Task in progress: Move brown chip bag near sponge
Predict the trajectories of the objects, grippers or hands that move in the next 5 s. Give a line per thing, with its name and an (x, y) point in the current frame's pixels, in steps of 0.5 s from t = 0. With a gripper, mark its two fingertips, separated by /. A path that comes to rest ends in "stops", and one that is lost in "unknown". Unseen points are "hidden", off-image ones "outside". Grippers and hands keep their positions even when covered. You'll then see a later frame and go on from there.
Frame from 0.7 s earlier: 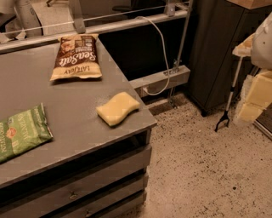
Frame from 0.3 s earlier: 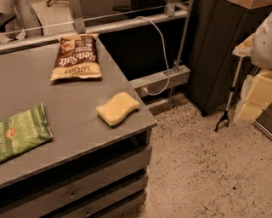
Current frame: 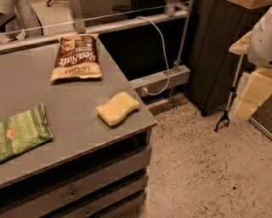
robot gripper: (233, 120)/(230, 50) (199, 102)/(197, 43) (175, 92)/(175, 40) (157, 85)/(159, 38) (143, 77)/(147, 32) (127, 67)/(133, 24) (106, 63)/(114, 26) (89, 65)/(99, 33) (82, 67)/(92, 39) (79, 68)/(89, 44) (79, 66)/(88, 50)

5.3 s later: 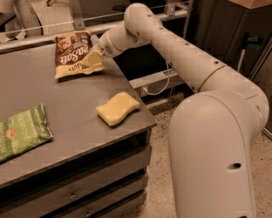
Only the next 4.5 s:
brown chip bag: (76, 54) (77, 55) (79, 56) (78, 63) (80, 72) (86, 77) (91, 79) (94, 80) stops
yellow sponge: (118, 109) (118, 109) (118, 109) (118, 109) (118, 109) (120, 108) (124, 108) (126, 109) stops
robot gripper: (81, 63)/(86, 54) (87, 54)/(88, 51) (87, 53)/(88, 50) (85, 60)/(87, 57) (88, 70)/(90, 67) (98, 78)/(100, 75) (110, 80)/(111, 77) (115, 83)/(120, 74) (117, 90)/(131, 60) (125, 85)/(143, 50)

